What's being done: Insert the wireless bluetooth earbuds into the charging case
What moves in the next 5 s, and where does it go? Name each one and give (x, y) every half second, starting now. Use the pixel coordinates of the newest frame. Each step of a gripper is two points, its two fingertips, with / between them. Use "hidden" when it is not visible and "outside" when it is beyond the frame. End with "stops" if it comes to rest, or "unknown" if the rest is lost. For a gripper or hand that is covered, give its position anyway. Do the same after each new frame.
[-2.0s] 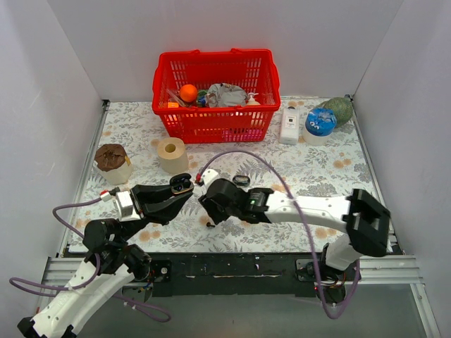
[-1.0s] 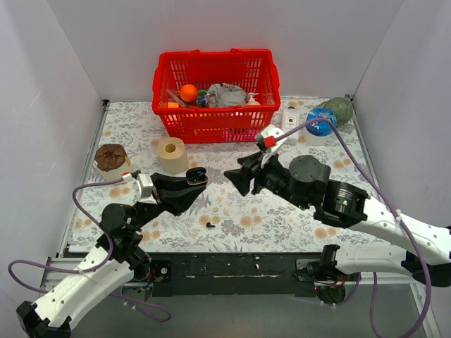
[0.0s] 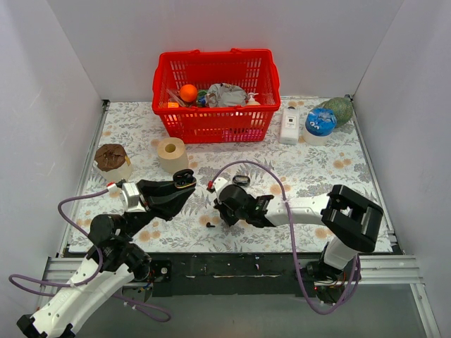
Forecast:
black charging case with gold rim: (184, 179) (184, 180) (184, 180) (183, 181) (183, 182) (192, 179) (196, 178) (200, 176) stops
robot's left gripper: (189, 179)/(193, 186) (188, 180)/(193, 187) (187, 182)/(191, 189) (186, 183)/(190, 191) (189, 182)/(193, 189) (200, 180)/(203, 187) (202, 180)/(206, 186) (205, 178)/(208, 185) stops
robot's right gripper: (221, 216)/(221, 216) (214, 218)/(214, 218) (211, 227)/(211, 227) (217, 207)/(224, 202) (225, 176)/(233, 168) (207, 173)/(220, 160) (204, 177)/(217, 163) (204, 178)/(216, 165) (203, 175)/(211, 166) (202, 173)/(208, 167) (202, 176)/(209, 169)

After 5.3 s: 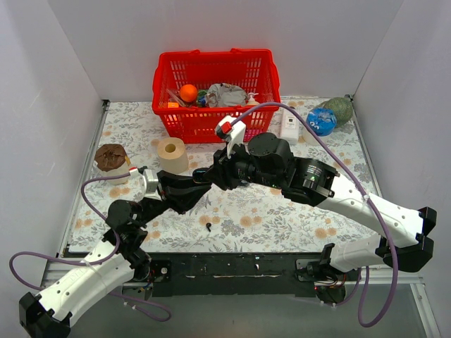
black charging case with gold rim: (202, 176) (202, 175) (202, 172) (203, 170) (204, 168) (205, 165) (206, 165) (207, 169) (207, 168) (205, 161) (202, 160)
robot's left gripper: (207, 178)/(210, 185) (207, 176)/(210, 183) (207, 173)/(211, 180) (209, 171)/(212, 178) (210, 169)/(213, 176) (211, 164)/(214, 171) (210, 164)/(213, 172) (210, 169)/(213, 176) (210, 171)/(213, 178) (210, 164)/(213, 171) (208, 161)/(212, 168)
robot's right gripper: (204, 175)/(209, 169) (205, 172)/(210, 167) (205, 170)/(210, 164) (206, 169)/(211, 163) (207, 168)/(212, 161) (211, 163)/(215, 157) (210, 162)/(214, 156) (207, 159)/(215, 150) (210, 150)/(223, 137) (207, 157)/(219, 145) (207, 161)/(216, 152)

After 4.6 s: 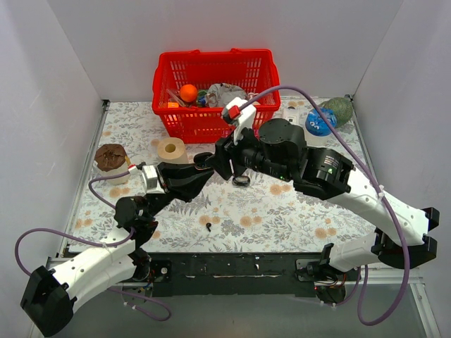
robot's right gripper: (206, 160)/(217, 149) (206, 162)/(215, 153) (206, 160)/(214, 153) (207, 159)/(210, 156) (207, 158)/(210, 155) (209, 150)/(209, 150) (203, 157)/(213, 148) (204, 160)/(211, 153) (207, 156)/(207, 156) (208, 154)/(208, 154) (208, 149)/(208, 149)

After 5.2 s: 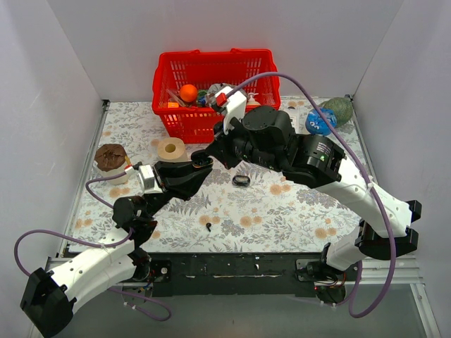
robot's right gripper: (208, 147)/(208, 147) (203, 152)/(203, 152) (198, 158)/(198, 158) (194, 158)/(194, 158) (195, 158)/(195, 158) (197, 158)/(197, 158) (197, 160)/(197, 160) (196, 161)/(196, 161) (194, 162)/(196, 160) (192, 169)/(197, 161) (191, 171)/(203, 155)

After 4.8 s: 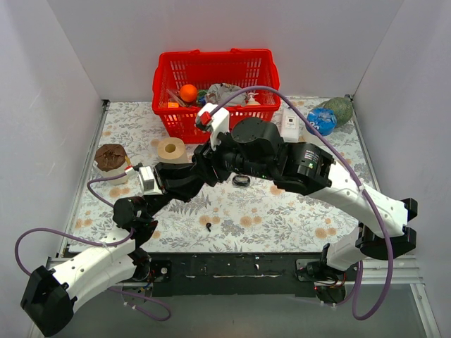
robot's right gripper: (191, 170)/(201, 157) (195, 168)/(211, 150) (205, 162)/(218, 149) (204, 162)/(204, 162) (198, 168)/(198, 168) (199, 165)/(199, 165) (202, 168)/(207, 161) (197, 167)/(218, 144) (198, 163)/(221, 140) (200, 162)/(224, 140) (207, 159)/(232, 138)

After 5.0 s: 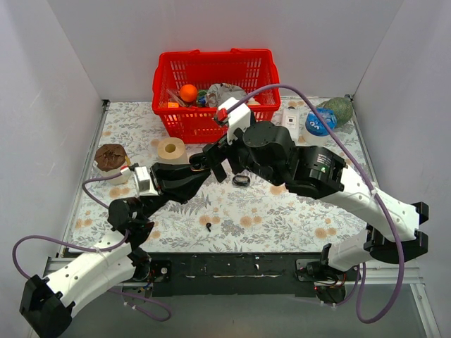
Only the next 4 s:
black charging case with gold rim: (199, 163) (174, 175) (170, 179) (169, 181) (167, 182) (167, 183) (166, 183) (178, 171) (198, 155)
robot's left gripper: (205, 163)/(209, 171) (182, 172)/(186, 180) (176, 179)/(180, 186) (174, 181)/(179, 188) (173, 181)/(178, 188) (172, 182)/(177, 189) (172, 182)/(177, 190) (178, 173)/(183, 180) (209, 152)/(213, 159)
robot's right gripper: (207, 159)/(231, 138) (234, 183)/(256, 169) (216, 223)/(225, 215) (203, 225)/(214, 217) (205, 226)/(214, 220) (204, 227)/(210, 223) (205, 226)/(208, 223) (221, 172)/(225, 170) (240, 145)/(244, 142)

